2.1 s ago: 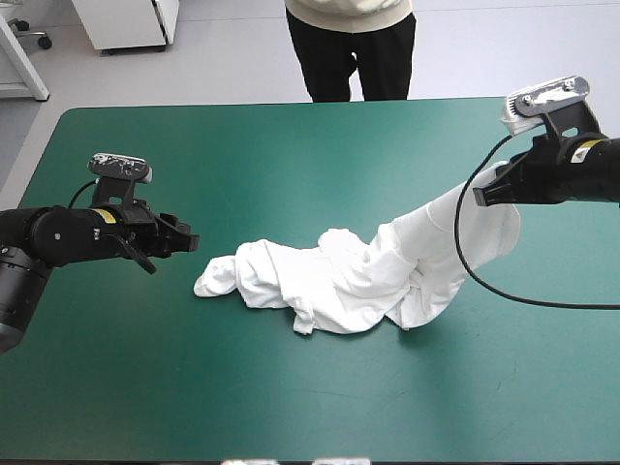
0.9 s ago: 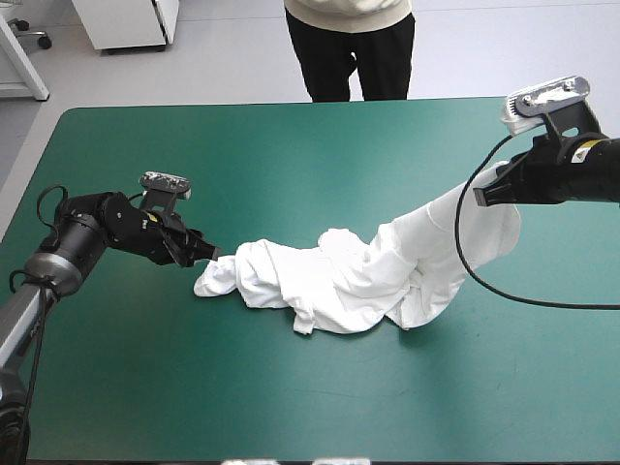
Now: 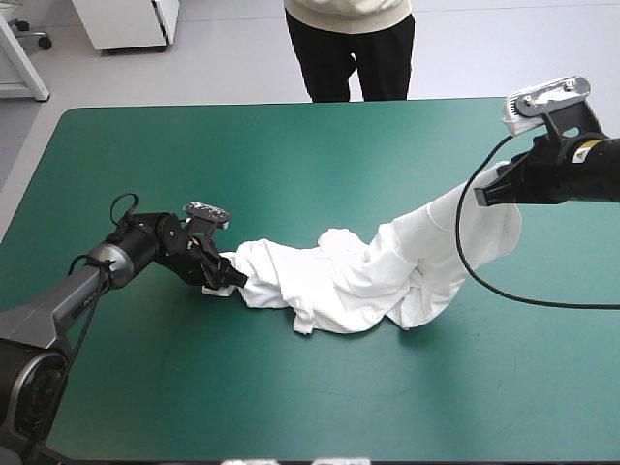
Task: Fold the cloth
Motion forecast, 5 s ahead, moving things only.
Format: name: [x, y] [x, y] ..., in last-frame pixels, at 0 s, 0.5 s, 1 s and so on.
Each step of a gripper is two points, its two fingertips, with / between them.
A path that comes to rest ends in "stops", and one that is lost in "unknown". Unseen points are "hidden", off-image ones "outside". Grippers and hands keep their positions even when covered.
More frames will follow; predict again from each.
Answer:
white T-shirt: [375, 264] [375, 262] [358, 243] [325, 201] [309, 181] [333, 217] [357, 249] [351, 248] [346, 255] [344, 264] [344, 264]
left gripper: [213, 275]/[219, 287] [213, 268]/[216, 272] [180, 174]/[184, 178] outside outside outside [94, 36]/[99, 41] [185, 68]/[189, 72] [225, 115]/[229, 120] [223, 176]/[231, 182] [182, 249]/[199, 261]
right gripper: [503, 168]/[500, 172] [505, 167]/[502, 172] [510, 156]/[507, 161] outside outside outside outside [481, 57]/[479, 62] [466, 100]/[462, 105] [464, 148]/[456, 154] [507, 167]/[487, 180]

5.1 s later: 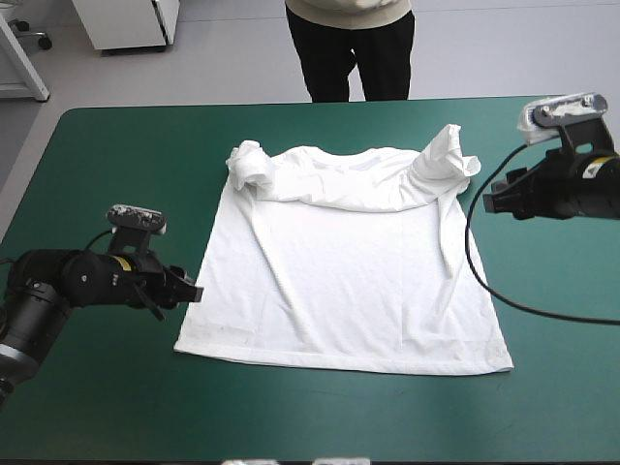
white T-shirt: [344, 264] [344, 264] [344, 264] [344, 264] [344, 264] [343, 255] [341, 237] [339, 218] [332, 162] [329, 183] [332, 162]
left gripper: [170, 269]/[190, 282] [177, 321]/[190, 339] [187, 324]/[194, 335] [194, 321]/[197, 326] [194, 323]/[197, 326] [193, 307]/[196, 311] [191, 273]/[194, 277] [188, 238]/[192, 242] [69, 82]/[74, 87] outside outside
right gripper: [518, 172]/[495, 187] [511, 222]/[489, 237] [513, 235]/[491, 253] [513, 268]/[493, 288] [505, 329]/[490, 346] [500, 335]/[490, 346] [501, 287]/[495, 295] [503, 238]/[499, 244] outside outside outside

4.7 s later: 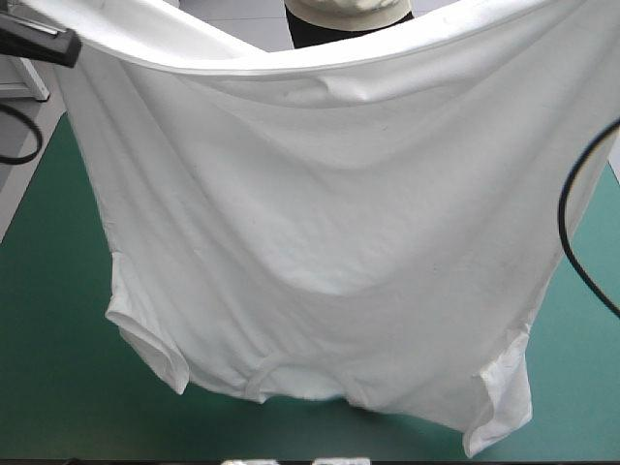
white T-shirt: [329, 208] [333, 140] [326, 90] [325, 142] [327, 188] [329, 221] [329, 238] stops
left gripper: outside outside [167, 4]/[171, 9] [199, 137]/[203, 141] [191, 243]/[195, 247] [177, 316]/[181, 320] [170, 349]/[173, 353] [170, 330]/[193, 343] [177, 249]/[200, 263] [185, 206]/[200, 218] [203, 211]/[211, 220]
right gripper: outside outside [485, 2]/[481, 7] [478, 107]/[474, 112] [479, 217]/[475, 222] [484, 308]/[480, 312] [490, 357]/[486, 361] [500, 344]/[483, 355] [505, 280]/[485, 297] [504, 248]/[485, 263] [502, 243]/[482, 260]

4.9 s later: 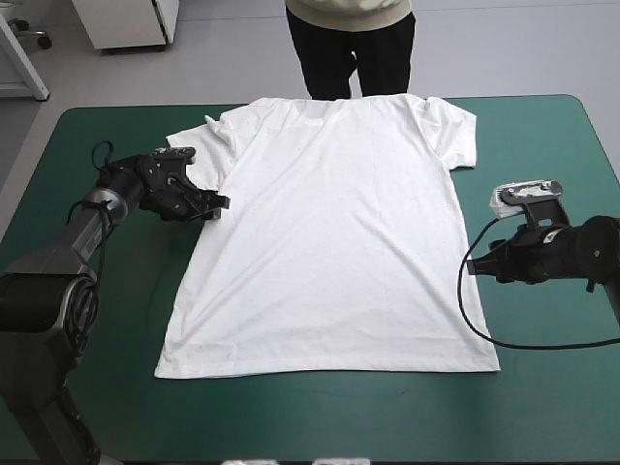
white T-shirt: [329, 238] [329, 238] [329, 238] [329, 238] [329, 238] [327, 226] [317, 199] [306, 176] [312, 191] [313, 143] [310, 109]
left gripper: [201, 209]/[211, 220] [208, 215]/[212, 220] [209, 216]/[212, 220] [209, 216]/[212, 220] [210, 215]/[213, 218] [205, 189]/[208, 193] [165, 139]/[169, 144] [104, 92]/[108, 97] [106, 95]/[110, 100] [135, 66]/[139, 71] [137, 64]/[141, 69]
right gripper: [502, 246]/[482, 263] [502, 234]/[482, 250] [483, 217]/[465, 230] [462, 200]/[446, 208] [454, 205]/[446, 210] [453, 179]/[450, 182] [475, 129]/[472, 134] [509, 91]/[506, 95] [518, 92]/[515, 96] [490, 65]/[488, 70] [485, 69]/[482, 74]

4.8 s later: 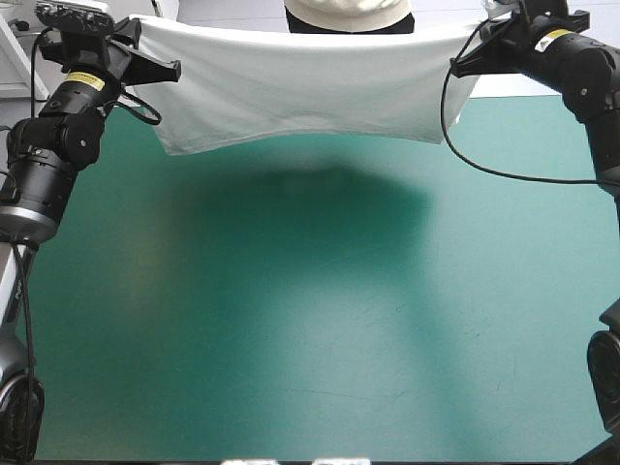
white T-shirt: [310, 84] [311, 149] [311, 214] [312, 277] stops
left gripper: [134, 21]/[138, 26] [143, 135]/[147, 139] [153, 248]/[157, 252] [162, 355]/[167, 359] [151, 295]/[164, 308] [142, 248]/[158, 265] [146, 235]/[157, 254] stops
right gripper: [486, 27]/[483, 32] [482, 137]/[478, 142] [477, 247]/[474, 252] [473, 351]/[469, 355] [476, 290]/[463, 299] [480, 248]/[461, 260] [485, 246]/[467, 259] [483, 239]/[468, 255] [473, 229]/[466, 240] [468, 228]/[464, 233] [468, 224]/[464, 229]

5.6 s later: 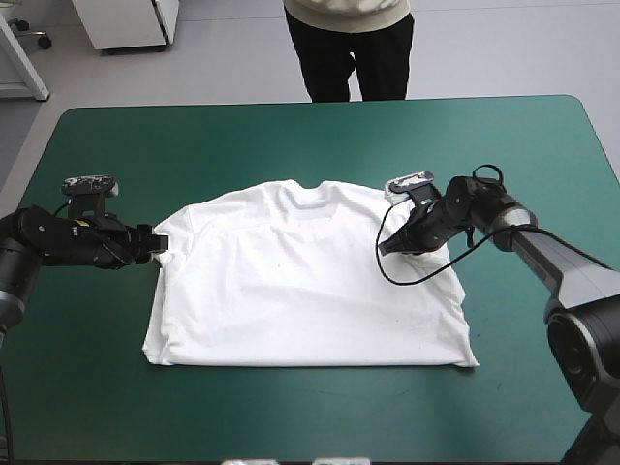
white T-shirt: [306, 279] [306, 279] [306, 279] [306, 279] [306, 279] [305, 278] [305, 278] [305, 278] [304, 283] [299, 283] [295, 261]
left gripper: [148, 230]/[159, 251] [139, 241]/[151, 262] [146, 320]/[155, 343] [151, 340]/[161, 364] [160, 353]/[167, 366] [161, 354]/[164, 358] [160, 355]/[163, 358] [159, 354]/[162, 358] [151, 351]/[154, 355] [137, 328]/[140, 332] [135, 289]/[139, 293]
right gripper: [410, 250]/[406, 254] [414, 239]/[397, 246] [442, 221]/[425, 237] [451, 256]/[433, 272] [453, 265]/[435, 283] [458, 292]/[441, 311] [461, 341]/[445, 357] [461, 355]/[453, 364] [462, 355]/[458, 359] [473, 326]/[469, 331] [478, 265]/[474, 270]

